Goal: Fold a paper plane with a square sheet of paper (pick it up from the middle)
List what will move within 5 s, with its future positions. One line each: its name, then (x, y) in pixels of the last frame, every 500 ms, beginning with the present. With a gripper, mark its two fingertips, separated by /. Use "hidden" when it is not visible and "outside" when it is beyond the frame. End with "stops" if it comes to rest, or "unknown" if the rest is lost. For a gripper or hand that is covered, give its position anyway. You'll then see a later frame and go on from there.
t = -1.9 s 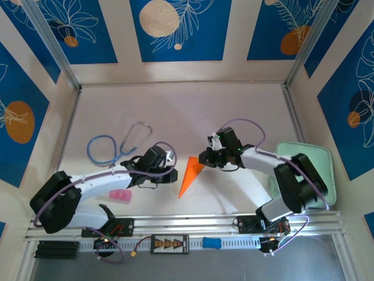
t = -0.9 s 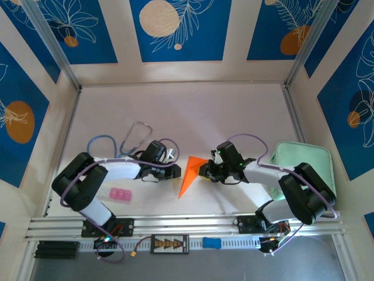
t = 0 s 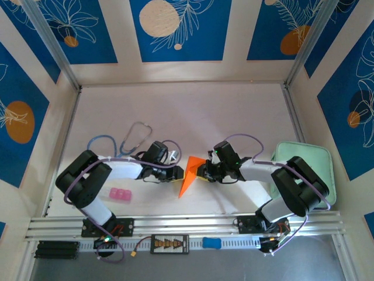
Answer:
orange paper plane: (192, 172) (192, 172) (194, 172) (190, 166) (187, 167) (186, 169) (187, 170) (188, 171) (188, 172) (186, 170) (181, 163)
robot's left gripper: (181, 178)/(184, 177) (183, 180)/(186, 179) (189, 181)/(191, 181) (186, 175)/(187, 175) (185, 177)/(185, 177) (183, 177)/(183, 177) (183, 179)/(186, 180) (183, 180)/(186, 181) (184, 182)/(187, 182) (185, 182)/(186, 182) (179, 172)/(179, 172)
robot's right gripper: (197, 175)/(200, 176) (195, 175)/(197, 177) (194, 174)/(196, 176) (193, 169)/(198, 172) (190, 168)/(196, 171) (192, 170)/(196, 173) (193, 173)/(195, 174) (193, 174)/(194, 174) (193, 174)/(194, 174) (193, 173)/(194, 174) (198, 168)/(203, 171)

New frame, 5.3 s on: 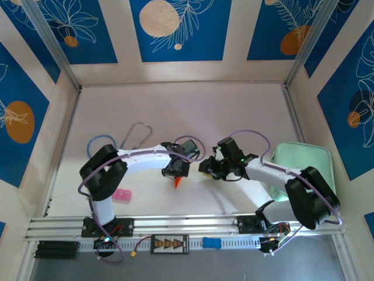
robot's left gripper: (178, 173)/(178, 173) (177, 173)/(179, 173) (176, 173)/(179, 174) (173, 172)/(181, 173) (172, 171)/(181, 171) (172, 167)/(182, 166) (138, 147)/(158, 144) (95, 144)/(117, 139) (107, 136)/(127, 136) stops
robot's right gripper: (200, 170)/(204, 173) (199, 171)/(204, 173) (199, 171)/(204, 174) (202, 169)/(207, 172) (207, 169)/(212, 172) (209, 169)/(214, 172) (216, 144)/(236, 143) (234, 139)/(254, 138) (234, 135)/(252, 133) stops

